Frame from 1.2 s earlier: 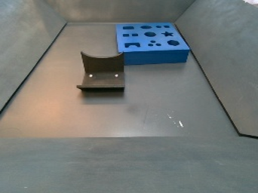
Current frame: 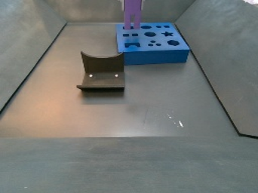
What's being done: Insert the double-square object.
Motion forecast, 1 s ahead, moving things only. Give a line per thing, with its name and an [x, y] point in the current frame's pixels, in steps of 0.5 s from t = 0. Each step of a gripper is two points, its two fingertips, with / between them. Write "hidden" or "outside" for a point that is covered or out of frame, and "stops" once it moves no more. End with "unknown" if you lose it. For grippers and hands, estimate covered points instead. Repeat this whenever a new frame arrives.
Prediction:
purple double-square peg: [132, 12] [133, 19] [130, 23]
robot gripper: [123, 10]/[142, 10] [123, 17]/[142, 17] [120, 22]/[139, 21]

